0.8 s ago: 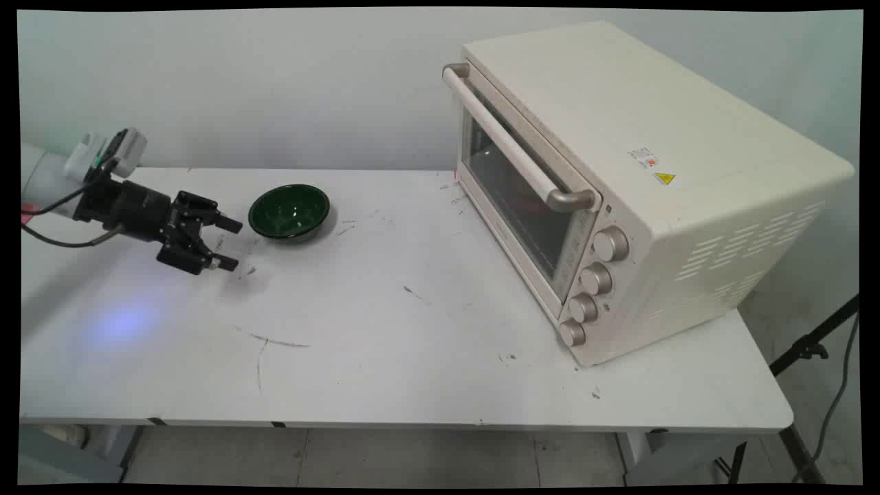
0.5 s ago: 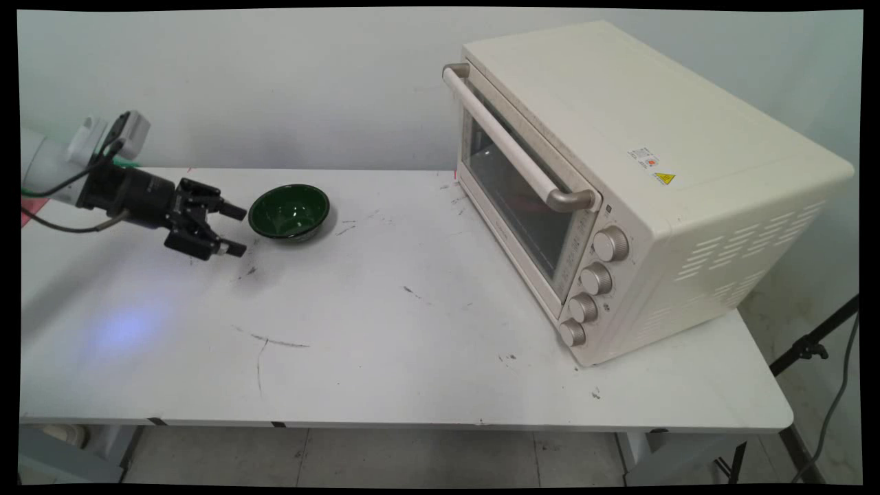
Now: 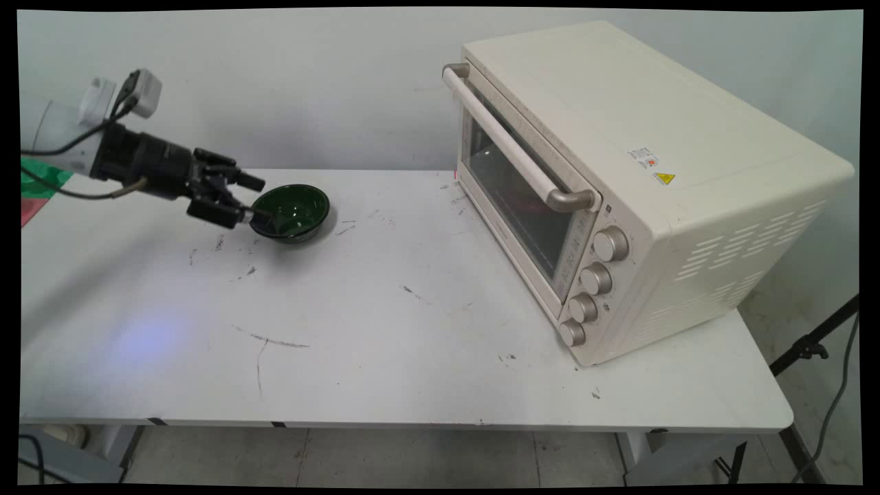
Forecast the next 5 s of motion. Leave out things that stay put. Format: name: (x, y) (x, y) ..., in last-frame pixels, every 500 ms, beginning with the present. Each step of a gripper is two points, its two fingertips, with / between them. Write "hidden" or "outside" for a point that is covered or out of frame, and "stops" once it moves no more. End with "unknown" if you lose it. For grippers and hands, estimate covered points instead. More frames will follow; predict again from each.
black robot gripper: (264, 186)/(272, 221) (299, 149)/(312, 180) (342, 117)/(362, 147) (386, 85)/(412, 115) (425, 73)/(453, 98) (457, 67)/(485, 83) (467, 74)/(488, 79) (476, 88)/(494, 89) (481, 102)/(500, 98) (483, 110)/(501, 105) (480, 115)/(496, 110)

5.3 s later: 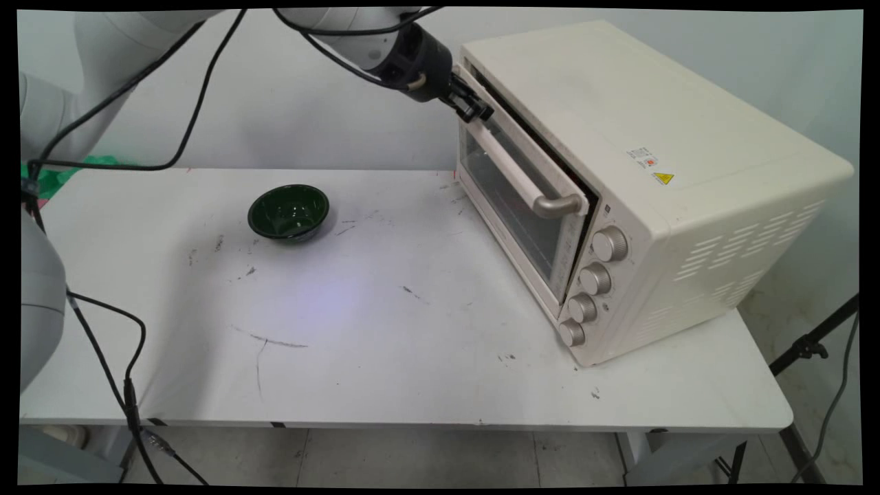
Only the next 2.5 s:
cream oven door with glass window and handle: (512, 186) (500, 191) (485, 199) (470, 208) (459, 219) (449, 230)
black robot gripper: (476, 120)/(491, 114) (458, 135)/(473, 128) (435, 155)/(450, 146) (413, 174)/(428, 165) (395, 192)/(410, 182) (378, 209)/(392, 198)

